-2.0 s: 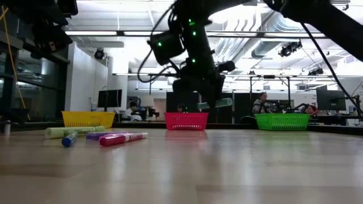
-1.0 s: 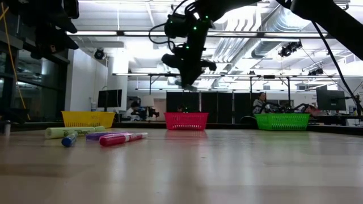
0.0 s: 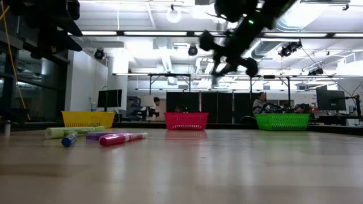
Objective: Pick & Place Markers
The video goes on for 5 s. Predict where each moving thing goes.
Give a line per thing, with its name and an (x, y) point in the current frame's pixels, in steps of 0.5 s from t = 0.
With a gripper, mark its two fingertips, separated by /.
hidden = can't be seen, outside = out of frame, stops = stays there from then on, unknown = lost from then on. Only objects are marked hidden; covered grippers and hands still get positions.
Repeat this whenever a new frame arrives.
green highlighter: (215, 80) (237, 92) (260, 104) (276, 112) (284, 114) (284, 114) (281, 120) stops
robot's left gripper: (81, 48)/(82, 35) (82, 49)/(83, 35) (82, 49)/(83, 35) (83, 50)/(86, 37) (84, 50)/(87, 38) (85, 51)/(88, 38) (85, 51)/(88, 38) (85, 51)/(88, 38) (84, 51)/(86, 39) (79, 51)/(81, 38) (76, 61)/(79, 49)
robot's right gripper: (210, 74)/(212, 75) (243, 99)/(245, 101) (260, 109)/(262, 110) (270, 111)/(271, 112) (278, 114)/(280, 116) (277, 115)/(280, 116) (269, 109)/(275, 114) (261, 86)/(267, 91) (233, 67)/(239, 73) (215, 55)/(220, 62) (212, 32)/(217, 41)

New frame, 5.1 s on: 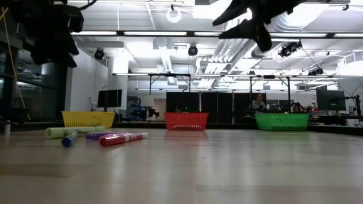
yellow highlighter: (75, 132) (75, 132) (75, 132) (75, 132) (75, 132) (75, 132) (75, 132) (77, 132) (85, 127) (119, 92) (145, 35)
blue marker: (70, 139) (70, 139) (70, 139) (70, 139) (70, 139) (70, 139) (70, 139) (71, 139) (68, 139) (61, 139) (58, 139)
robot's left gripper: (76, 64)/(78, 53) (76, 83)/(80, 75) (80, 85)/(87, 78) (76, 103)/(86, 99) (66, 118)/(80, 118) (76, 125)/(92, 126) (69, 138)/(83, 141) (72, 144)/(78, 145) (82, 138)/(85, 139) (124, 94)/(127, 92) (153, 26)/(155, 23)
robot's right gripper: (212, 25)/(217, 35) (218, 24)/(221, 32) (197, 42)/(200, 46) (202, 52)/(204, 55) (203, 52)/(205, 55) (203, 51)/(205, 55) (205, 53)/(207, 56) (207, 54)/(208, 57) (214, 59)/(216, 62) (202, 50)/(204, 54) (174, 20)/(178, 30)

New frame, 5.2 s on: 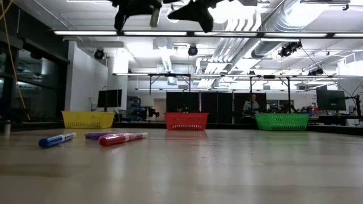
yellow highlighter: (155, 12) (158, 8) (160, 3) (160, 4) (160, 4) (165, 16) (174, 35) (193, 57) (220, 75) (248, 86) (261, 96)
robot's left gripper: (160, 12)/(161, 8) (163, 0)/outside outside outside outside outside outside outside (129, 2)/outside (128, 4)/outside (128, 5)/outside
robot's right gripper: (164, 2)/(168, 15) outside/(165, 9) outside/(154, 7) outside/(149, 5) outside/(148, 1) (148, 0)/(149, 3) (158, 32)/(159, 34) (182, 70)/(184, 71) (214, 81)/(215, 82) (240, 92)/(242, 93) (259, 104)/(261, 106)

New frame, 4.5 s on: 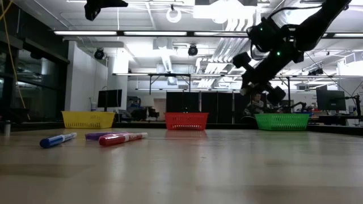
yellow highlighter: (248, 86) (261, 96) (274, 106) (278, 110) (278, 115) (278, 121) stops
robot's left gripper: (128, 4)/outside (128, 5)/outside (128, 5)/outside (128, 9)/outside (129, 12)/outside (129, 12)/outside (129, 12)/outside (123, 13)/outside (113, 16)/(115, 1) (103, 18)/(105, 4) (100, 19)/(101, 5)
robot's right gripper: (240, 92)/(242, 93) (259, 104)/(261, 106) (269, 111)/(270, 113) (274, 114)/(275, 116) (272, 113)/(276, 117) (266, 107)/(269, 112) (256, 93)/(259, 98) (250, 66)/(254, 71) (230, 40)/(234, 45) (208, 15)/(211, 20) (177, 13)/(180, 18)

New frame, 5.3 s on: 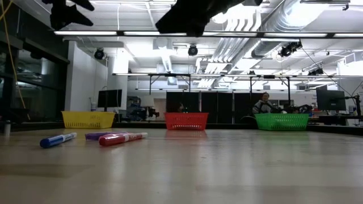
red marker: (123, 138) (123, 138) (123, 138) (123, 138) (123, 138) (123, 138) (123, 138) (127, 139) (132, 139) (136, 140) (141, 140)
robot's left gripper: (94, 24)/(95, 10) (91, 24)/(92, 10) (91, 24)/(92, 9) (91, 24)/(92, 9) (91, 24)/(92, 9) (89, 22)/(90, 7) (89, 23)/(90, 7) (88, 25)/(89, 9) (86, 26)/(88, 11) stops
robot's right gripper: (157, 23)/(159, 27) (154, 57)/(152, 57) (148, 79)/(144, 76) (153, 103)/(146, 99) (165, 109)/(151, 102) (170, 115)/(149, 107) (153, 116)/(135, 105) (158, 137)/(140, 131) (165, 140)/(145, 137) (143, 139)/(132, 138) (165, 168)/(153, 165)

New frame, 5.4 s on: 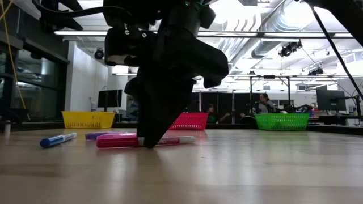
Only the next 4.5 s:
red marker: (145, 141) (148, 142) (151, 142) (167, 120) (167, 80) (145, 11) hidden hidden hidden hidden
robot's left gripper: (83, 29)/(84, 14) (82, 29)/(84, 15) (82, 30)/(83, 15) (82, 30)/(83, 15) (82, 30)/(83, 15) (105, 5)/outside outside outside outside outside
robot's right gripper: (165, 168)/(158, 165) (165, 171)/(164, 171) (165, 169)/(165, 169) (169, 126)/(169, 126) (163, 82)/(163, 82) (135, 5)/(135, 5) outside outside outside outside

